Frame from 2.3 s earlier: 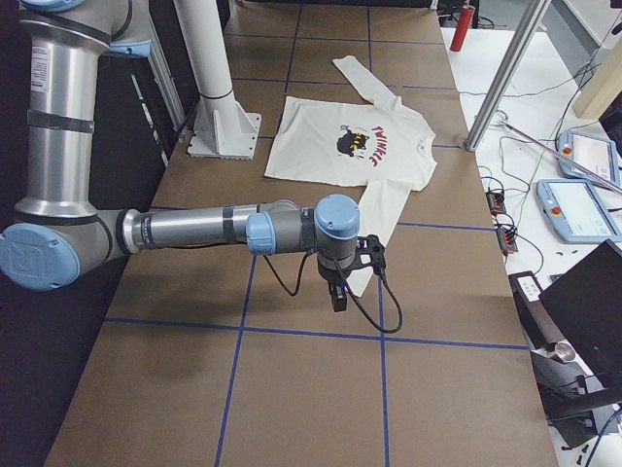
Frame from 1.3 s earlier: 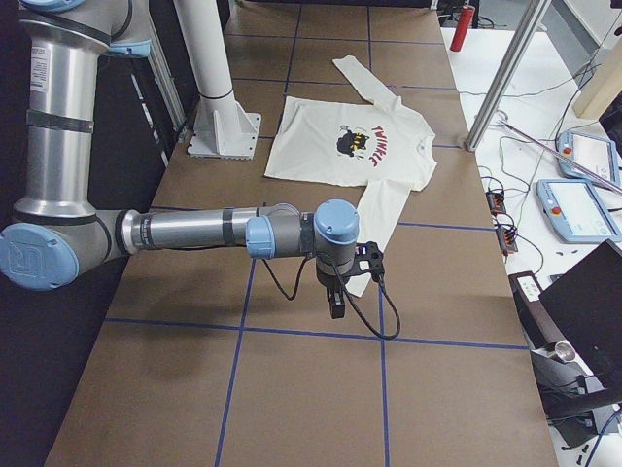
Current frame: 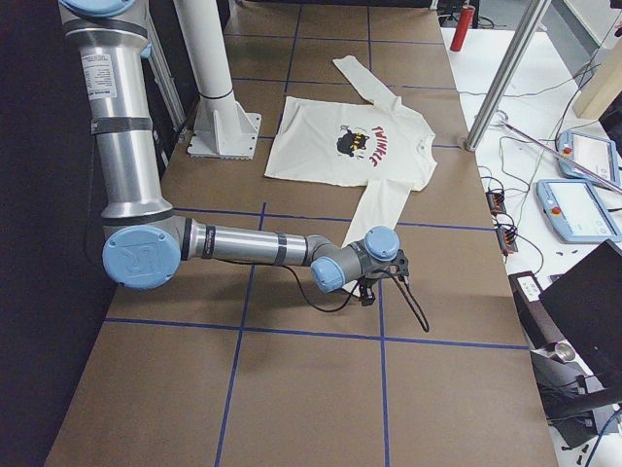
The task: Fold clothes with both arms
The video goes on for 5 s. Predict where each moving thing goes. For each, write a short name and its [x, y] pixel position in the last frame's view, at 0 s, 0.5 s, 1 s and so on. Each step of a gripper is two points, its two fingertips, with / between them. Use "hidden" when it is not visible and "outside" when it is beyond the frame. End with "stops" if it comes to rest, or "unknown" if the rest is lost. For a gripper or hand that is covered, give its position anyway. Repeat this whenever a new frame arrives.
robot's left gripper: outside outside outside outside outside outside outside outside [350, 7]/[346, 13] [350, 30]/[349, 38] [354, 43]/[353, 50]
robot's right gripper: [356, 272]/[362, 299] [356, 279]/[359, 301] [355, 283]/[357, 301] [360, 279]/[360, 279] [359, 210]/[359, 210] [356, 129]/[356, 129] [355, 93]/[355, 93] [350, 92]/[350, 93] [354, 83]/[352, 93] [355, 92]/[349, 110] [353, 116]/[346, 137]

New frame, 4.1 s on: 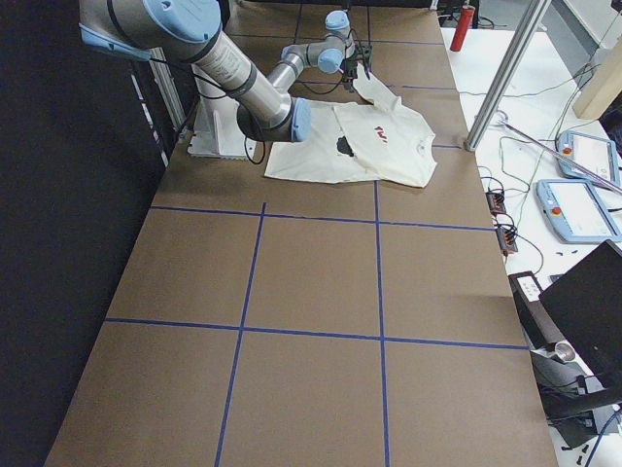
robot's left gripper: [349, 13]/[346, 20] [352, 34]/[351, 42] [353, 46]/[353, 53] [351, 51]/[350, 58] [349, 55]/[348, 60] [350, 58]/[350, 59] [351, 56]/[351, 57] [357, 77]/[357, 78] [349, 133]/[349, 133] [339, 163]/[339, 163] [338, 173]/[338, 174]
robot's right gripper: [356, 80]/[353, 92] [354, 99]/[348, 118] [352, 120]/[345, 141] [350, 127]/[343, 148] [349, 127]/[342, 148] [349, 127]/[342, 148] [343, 121]/[337, 143] [339, 136]/[334, 159] [338, 172]/[336, 197] [335, 182]/[333, 208] [335, 184]/[333, 210]

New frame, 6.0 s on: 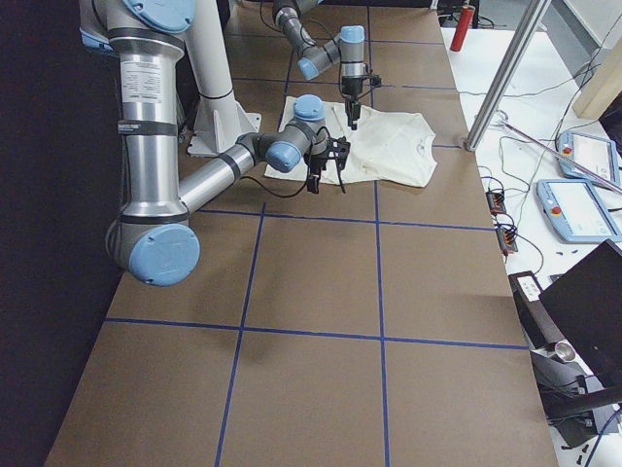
robot's left gripper: [350, 127]/[354, 131] [335, 96]/[336, 99] [333, 93]/[333, 96] [333, 94]/[333, 97] [333, 94]/[333, 98] [328, 93]/[329, 97] [302, 94]/[304, 100] [290, 96]/[292, 103] [289, 96]/[291, 102] stops
robot's right gripper: [323, 170]/[316, 192] [294, 155]/[283, 173] [277, 158]/[267, 173] [276, 165]/[266, 179] [273, 171]/[267, 178] [269, 170]/[269, 170] stops

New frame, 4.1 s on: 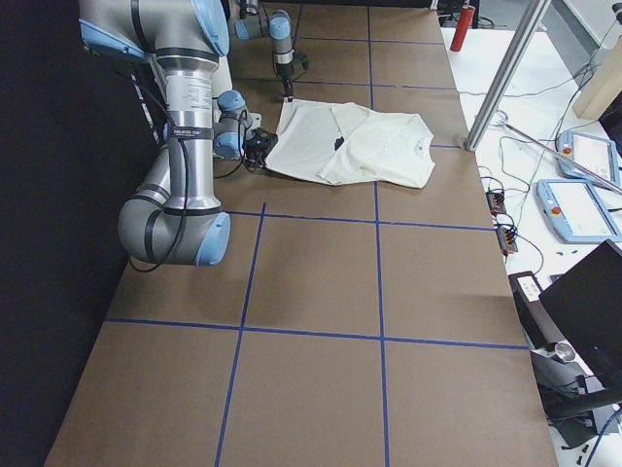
cream long-sleeve shirt: [348, 144] [348, 144] [348, 144] [343, 142] [337, 140] [349, 141] [360, 142] [369, 141] [374, 141] stops
robot's left gripper: [288, 96]/[290, 102] [286, 98]/[288, 103] [286, 101]/[286, 101] [277, 95]/[277, 95] [267, 88]/[267, 88] [297, 82]/[297, 82] [341, 80]/[341, 80] [368, 86]/[368, 86] [378, 90]/[378, 91] [380, 91]/[380, 91] [382, 92]/[384, 95]
robot's right gripper: [266, 167]/[266, 168] [266, 167]/[266, 168] [266, 167]/[266, 167] [263, 167]/[263, 168] [259, 162]/[259, 163] [287, 150]/[287, 150] [329, 159]/[329, 159] [370, 167]/[370, 167] [401, 169]/[400, 169] [408, 177]/[408, 177] [408, 174]/[408, 175]

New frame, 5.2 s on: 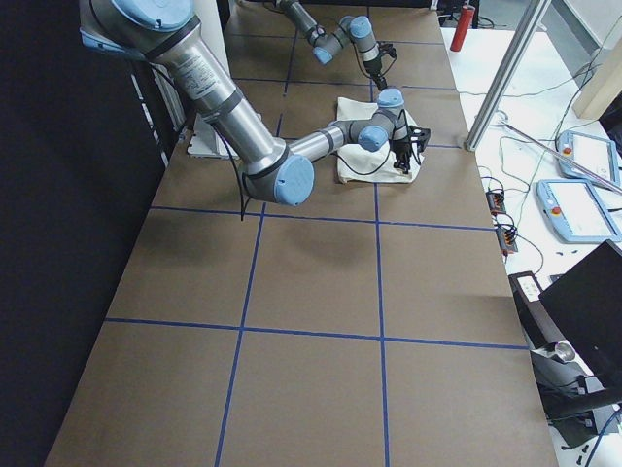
cream long-sleeve shirt: [379, 141] [379, 141] [379, 141] [379, 141] [366, 147] [351, 154] [321, 162] [310, 165] stops
robot's left gripper: [382, 91]/[385, 96] [388, 84]/[392, 88] [390, 81]/[394, 85] [391, 79]/[395, 83] [393, 77]/[397, 81] [393, 76]/[397, 80] [385, 76]/[389, 79] [356, 83]/[361, 85] [327, 105]/[332, 108] [321, 114]/[325, 118] [322, 116]/[325, 120]
robot's right gripper: [408, 168]/[406, 172] [382, 160]/[378, 168] [354, 167]/[348, 177] [346, 172]/[340, 181] [344, 174]/[342, 177] [308, 165]/[308, 166] [249, 156]/[248, 157] [255, 145]/[245, 158] [292, 133]/[277, 152] [303, 135]/[288, 153] [304, 137]/[289, 155]

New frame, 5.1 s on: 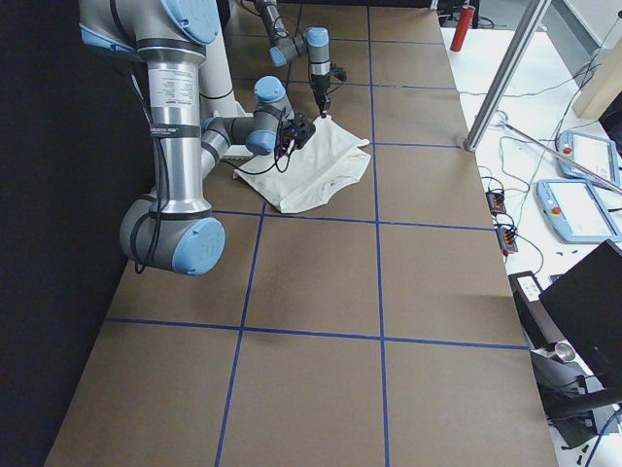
cream long-sleeve shirt: [307, 165] [330, 154] [353, 142] [356, 142] stops
robot's left gripper: [322, 116]/[325, 119] [346, 106]/[346, 106] [390, 107]/[391, 108] [407, 109]/[409, 110] [378, 89]/[381, 90] [374, 86]/[377, 87] stops
robot's right gripper: [304, 137]/[289, 156] [305, 138]/[290, 156] [309, 131]/[294, 150] [314, 130]/[299, 149] [317, 135]/[310, 153] [317, 144]/[318, 158] [315, 149]/[318, 162] [317, 157]/[321, 170] [314, 166]/[319, 179] [314, 154]/[314, 168] [307, 145]/[298, 160]

